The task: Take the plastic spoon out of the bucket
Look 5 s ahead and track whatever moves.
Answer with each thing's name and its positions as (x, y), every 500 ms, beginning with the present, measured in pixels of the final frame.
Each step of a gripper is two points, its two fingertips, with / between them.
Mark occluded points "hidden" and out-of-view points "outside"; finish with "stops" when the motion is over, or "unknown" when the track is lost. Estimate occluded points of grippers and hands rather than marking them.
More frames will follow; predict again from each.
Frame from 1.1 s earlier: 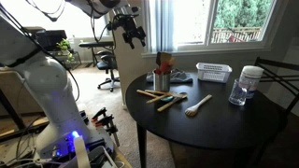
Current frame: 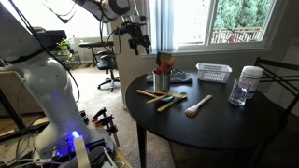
red plastic spoon with clear handle: (160, 77) (160, 77) (160, 77) (160, 77) (160, 77) (160, 77) (160, 77) (159, 77) (158, 68) (157, 58) (154, 53)
gripper: (148, 54)/(138, 55) (155, 66)/(146, 64) (158, 69)/(150, 66) (161, 73)/(153, 69) (163, 74)/(156, 70) (162, 74)/(156, 71) (158, 72)/(156, 71) (158, 71)/(157, 71) (158, 60)/(158, 60) (155, 49)/(154, 48) (150, 45)/(149, 44)

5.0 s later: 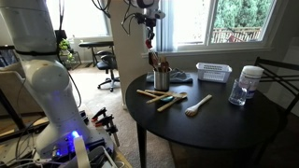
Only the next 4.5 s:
red plastic spoon with clear handle: (154, 53) (153, 51) (157, 46) (162, 45) (169, 61) (172, 78) (175, 81) (177, 86) (178, 95) (178, 98)
gripper: (150, 45)/(149, 44) (149, 43)/(149, 42) (152, 38)/(153, 37) (157, 34)/(157, 34) (166, 51)/(167, 51) (169, 69)/(170, 68) (171, 69)/(172, 69) (171, 77)/(171, 77) (172, 85)/(172, 85) (174, 80)/(174, 80)

